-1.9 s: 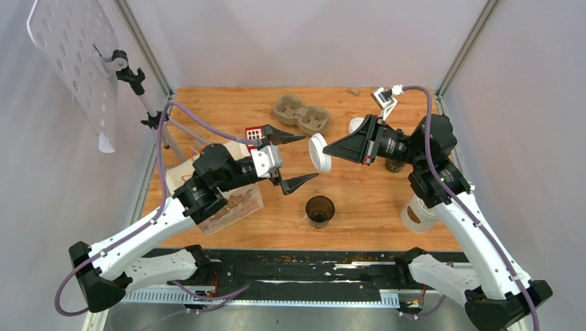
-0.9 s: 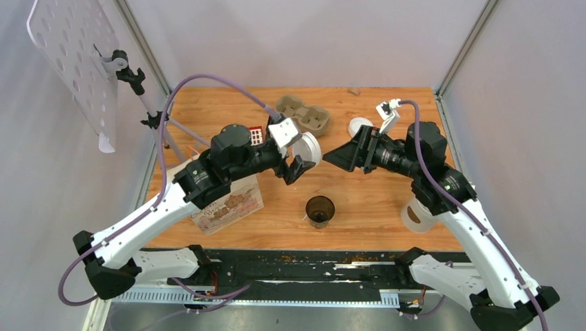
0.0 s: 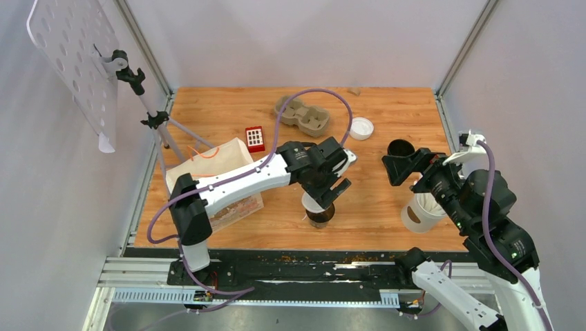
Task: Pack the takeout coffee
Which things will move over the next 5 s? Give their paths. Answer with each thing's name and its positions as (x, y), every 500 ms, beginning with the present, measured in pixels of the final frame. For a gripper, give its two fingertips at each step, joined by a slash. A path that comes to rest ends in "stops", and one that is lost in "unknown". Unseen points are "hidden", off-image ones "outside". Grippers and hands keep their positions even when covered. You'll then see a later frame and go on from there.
white cup lid: (315, 200) (316, 208) (304, 194) (300, 190) (300, 190) (300, 190) (306, 182) (312, 167) (321, 166) (330, 164) (335, 164)
robot's left gripper: (311, 188)/(328, 206) (310, 196)/(328, 214) (312, 196)/(330, 215) (298, 174)/(316, 191) (301, 174)/(313, 185) (313, 185)/(319, 190) (317, 190)/(317, 190) (322, 165)/(322, 165) (329, 156)/(329, 156) (333, 159)/(333, 159) (333, 160)/(333, 160)
robot's right gripper: (383, 156)/(410, 158) (387, 157)/(415, 158) (384, 158)/(411, 158) (371, 165)/(396, 164) (366, 167)/(391, 165) (368, 168)/(393, 165) (370, 168)/(394, 165) (353, 172)/(375, 166) (338, 181)/(355, 157) (330, 181)/(347, 150) (326, 181)/(342, 151)

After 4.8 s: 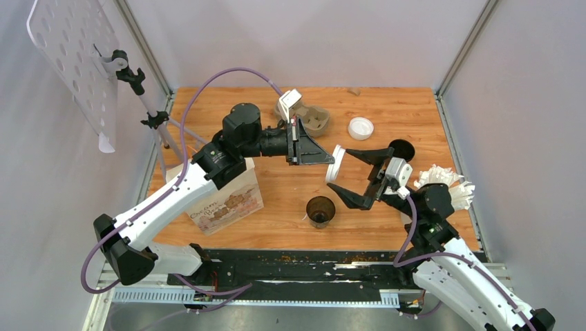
white cup lid: (335, 164) (334, 166) (333, 168) (335, 168) (335, 172) (330, 187) (325, 201) (322, 211) stops
robot's left gripper: (333, 159)/(333, 159) (331, 164)/(331, 164) (331, 165)/(331, 165) (320, 163)/(332, 165) (268, 133)/(295, 143) (239, 128)/(268, 141) (234, 131)/(261, 145) (230, 130)/(259, 144) stops
robot's right gripper: (327, 182)/(343, 151) (326, 182)/(340, 153) (327, 182)/(340, 157) (328, 185)/(339, 161) (331, 180)/(345, 165) (314, 200)/(333, 191) (314, 210)/(334, 200) (314, 212)/(332, 202) stops

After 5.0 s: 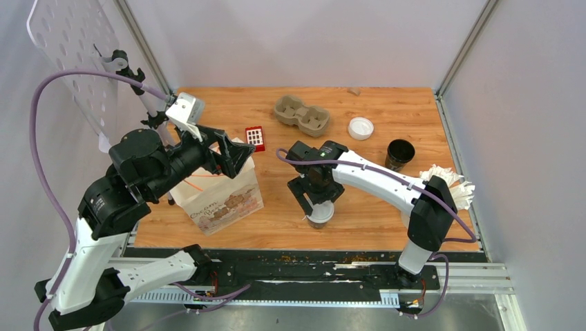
robot's left gripper: (227, 132)/(255, 146) (227, 132)/(255, 146) (240, 135)/(267, 149) (281, 181)/(297, 189) (301, 199)/(313, 206) (305, 205)/(314, 210) (309, 207)/(315, 210) (309, 207)/(315, 210) (307, 208)/(315, 211) (303, 208)/(317, 212) (301, 198)/(314, 202)
robot's right gripper: (310, 214)/(330, 202) (308, 214)/(329, 202) (316, 200)/(337, 191) (328, 200)/(340, 198) (328, 203)/(336, 201) (328, 204)/(336, 202) (329, 206)/(334, 205) (330, 206)/(333, 206) (327, 203)/(330, 201) (325, 202)/(335, 198) (328, 207)/(336, 206)

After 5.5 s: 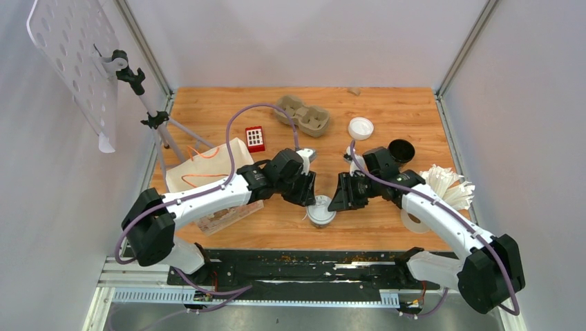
robot's left gripper: (306, 199)/(316, 203) (307, 201)/(314, 204) (311, 202)/(316, 204) (319, 199)/(324, 202) (319, 198)/(324, 201) (318, 198)/(323, 201) (316, 198)/(325, 202) (315, 201)/(324, 205) (316, 202)/(324, 205) (315, 202)/(322, 205) (316, 196)/(325, 199)
robot's right gripper: (329, 210)/(334, 209) (329, 214)/(331, 213) (329, 213)/(333, 213) (335, 204)/(341, 203) (336, 199)/(338, 199) (335, 200)/(337, 200) (335, 197)/(342, 197) (337, 210)/(344, 210) (334, 214)/(339, 215) (333, 216)/(336, 217) (336, 204)/(345, 205)

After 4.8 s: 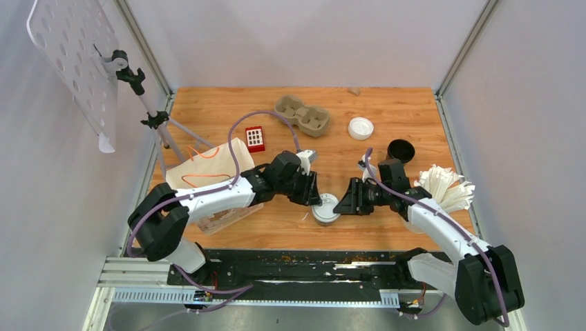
robot's left gripper: (315, 200)/(322, 203) (313, 189)/(324, 193) (303, 191)/(312, 193) (308, 204)/(316, 206) (312, 210)/(319, 211) (313, 211)/(319, 212) (314, 213)/(319, 214) (314, 218)/(322, 218) (304, 215)/(320, 216) (303, 188)/(318, 194) (306, 194)/(317, 200)
robot's right gripper: (334, 211)/(339, 212) (333, 204)/(345, 201) (321, 203)/(338, 194) (329, 204)/(341, 201) (329, 208)/(339, 205) (329, 207)/(338, 205) (330, 207)/(337, 206) (327, 204)/(336, 201) (323, 198)/(340, 192) (331, 203)/(345, 208) (332, 204)/(338, 207)

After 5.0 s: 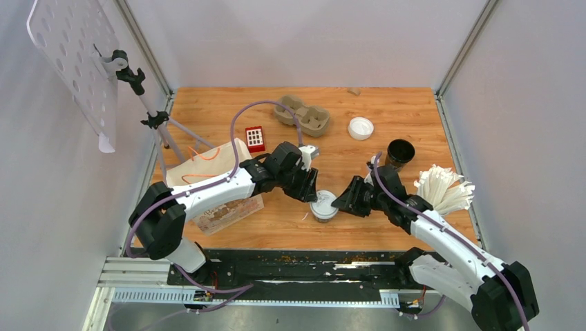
robot's left gripper: (307, 195)/(317, 200) (309, 200)/(318, 204) (312, 199)/(319, 202) (313, 202)/(322, 204) (307, 207)/(323, 209) (305, 191)/(319, 195) (309, 197)/(318, 199) (309, 206)/(316, 207) (309, 203)/(318, 205) stops
robot's right gripper: (332, 205)/(337, 208) (332, 204)/(334, 204) (333, 204)/(335, 204) (335, 197)/(340, 198) (336, 195)/(347, 196) (331, 202)/(345, 204) (328, 206)/(337, 208) (331, 198)/(339, 197) (335, 198)/(344, 198) (324, 199)/(327, 198) (323, 206)/(325, 206)

